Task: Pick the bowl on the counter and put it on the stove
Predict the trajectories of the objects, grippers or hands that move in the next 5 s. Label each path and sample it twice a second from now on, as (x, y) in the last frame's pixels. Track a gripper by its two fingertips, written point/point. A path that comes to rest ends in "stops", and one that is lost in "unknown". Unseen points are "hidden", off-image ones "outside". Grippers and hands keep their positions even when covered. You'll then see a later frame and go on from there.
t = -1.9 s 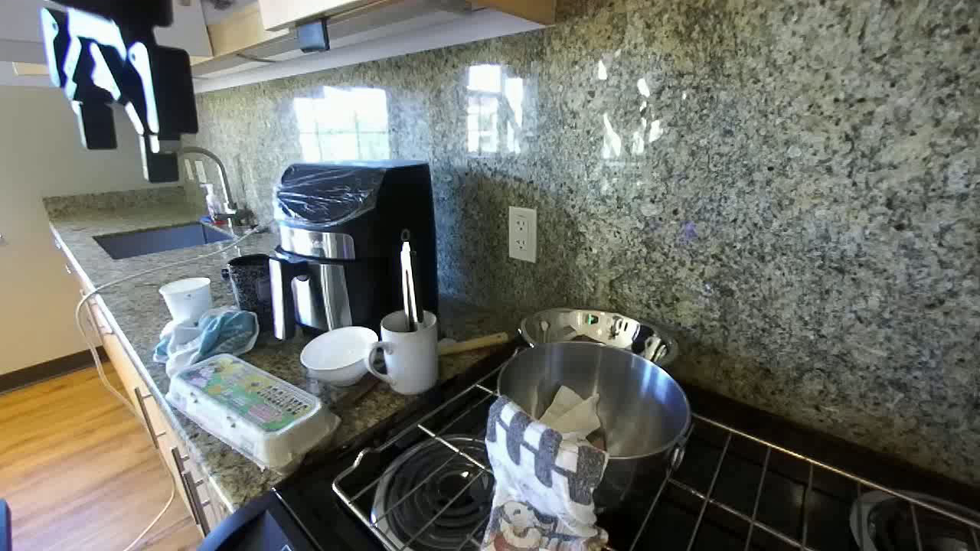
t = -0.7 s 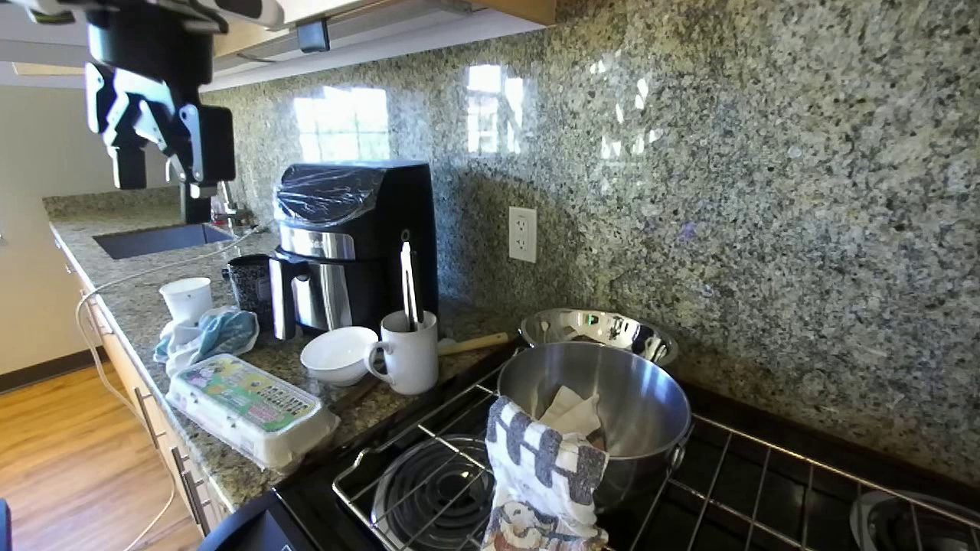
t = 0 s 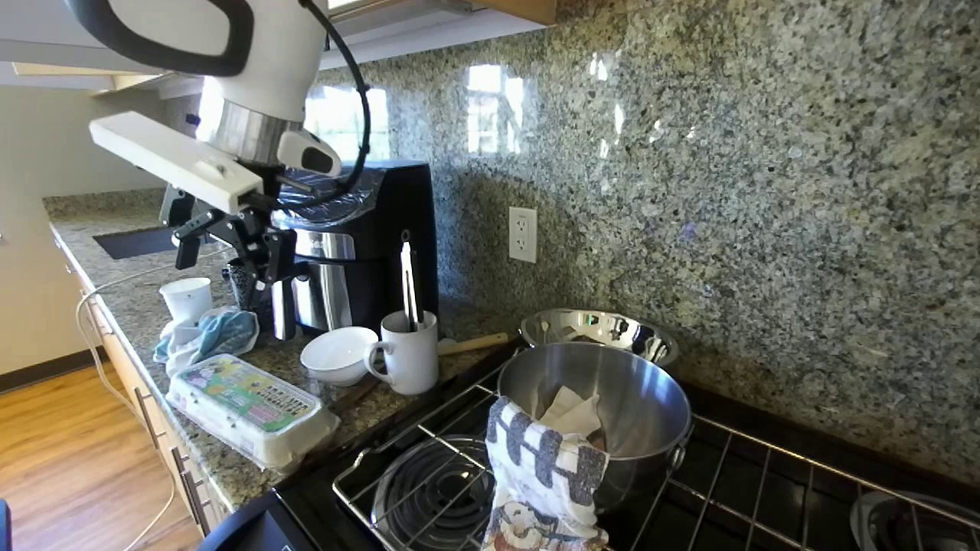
gripper: (252, 301)/(191, 268) (248, 305)/(186, 271) (264, 323)/(203, 294) (288, 339)/(228, 319) (313, 345)/(256, 330) (331, 352)/(277, 342) (337, 357)/(285, 349) (336, 358)/(284, 350) (333, 361)/(281, 354) (332, 364)/(280, 357) (321, 367)/(288, 362)

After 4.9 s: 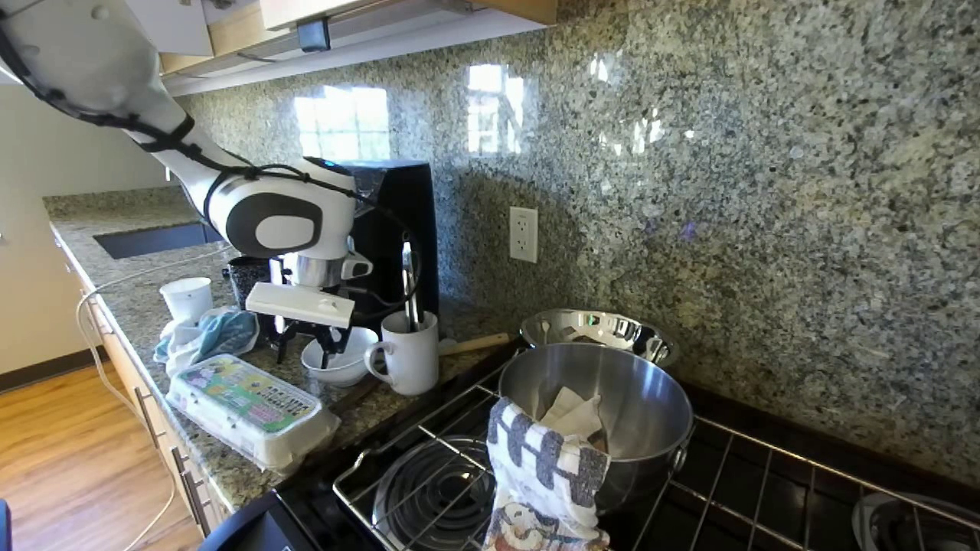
gripper: (326, 366)/(284, 360) (313, 364)/(299, 362) (315, 355)/(308, 354) (314, 355)/(308, 354) (314, 355)/(307, 355) (317, 351)/(310, 350) (312, 337)/(305, 336) (304, 336)/(295, 334) (312, 340)/(271, 331) (304, 349)/(250, 337) (302, 359)/(249, 348)

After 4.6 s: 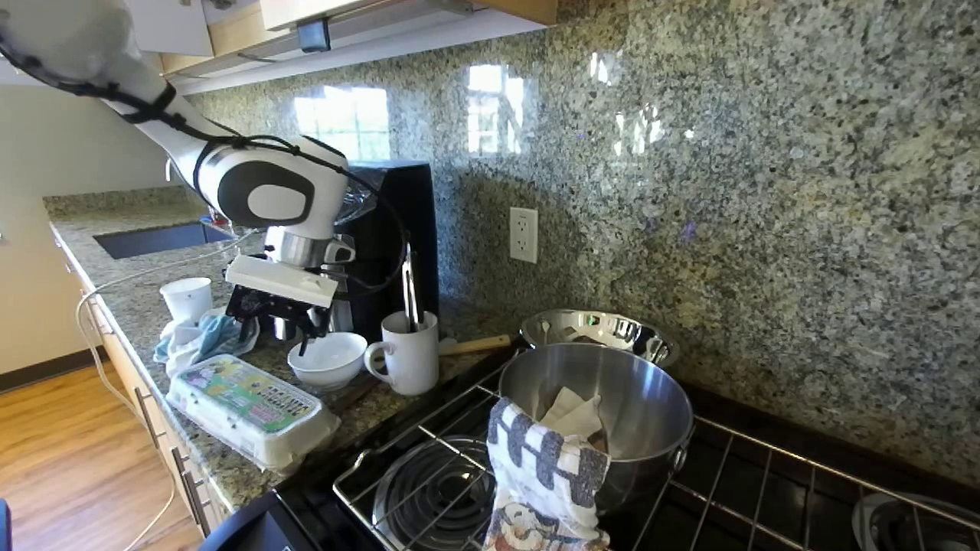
white bowl: (328, 360) (328, 360) (328, 360) (326, 360) (324, 361) (328, 358) (332, 356) (338, 354) (345, 352) (349, 346) (348, 329)
gripper: (302, 351)/(248, 339) (303, 360)/(250, 349) (307, 361)/(254, 350) (308, 366)/(256, 355) (297, 368)/(268, 362) (293, 362)/(281, 360) (300, 353)/(291, 352) (309, 347)/(303, 346) (318, 341)/(315, 340) (323, 336)/(320, 335) (321, 314)/(318, 313)

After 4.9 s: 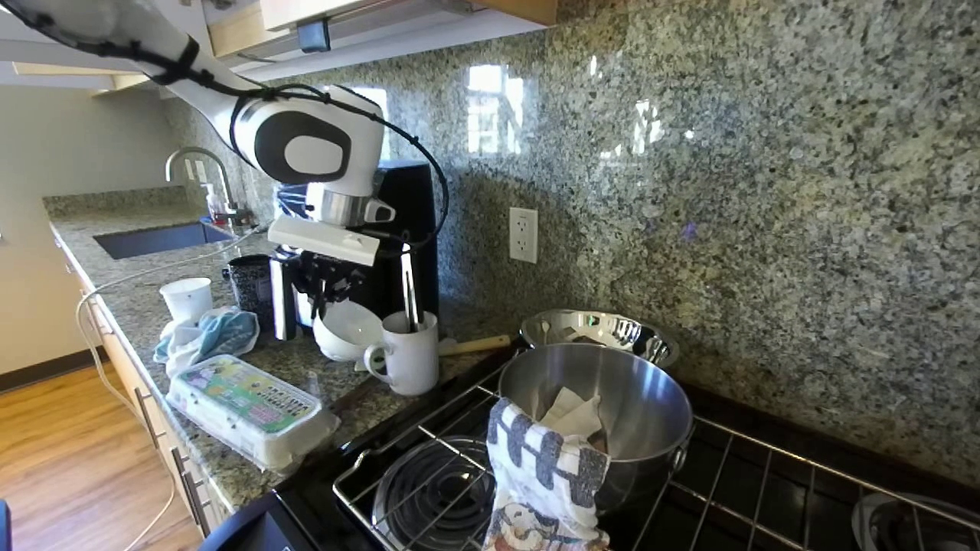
white bowl: (348, 331) (354, 318) (361, 305) (368, 299) (379, 314) (385, 335) (381, 367) (377, 398) (377, 419) (380, 431) (378, 434)
gripper: (322, 317)/(319, 317) (306, 295)/(302, 294) (312, 280)/(309, 278) (343, 275)/(340, 273) (358, 278)/(355, 277) (351, 315)/(348, 314) (344, 354)/(341, 353) (347, 378)/(344, 377) (350, 399)/(347, 398) (354, 409)/(352, 408) (353, 411)/(351, 411)

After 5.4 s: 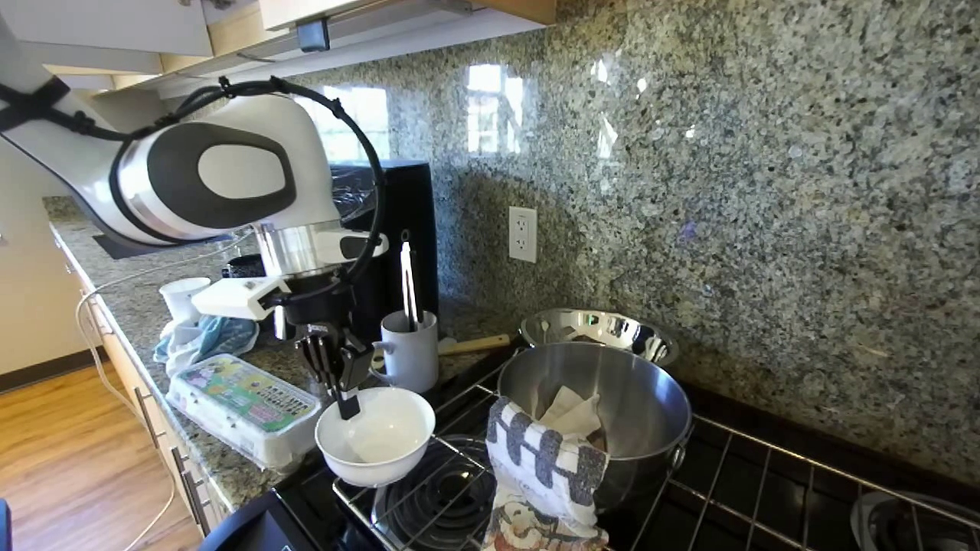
gripper: (351, 414)/(348, 413) (348, 421)/(346, 420) (353, 422)/(350, 421) (355, 425)/(353, 424) (364, 426)/(342, 419) (372, 419)/(330, 408) (377, 411)/(335, 399) (388, 377)/(345, 367) (381, 333)/(331, 319) stops

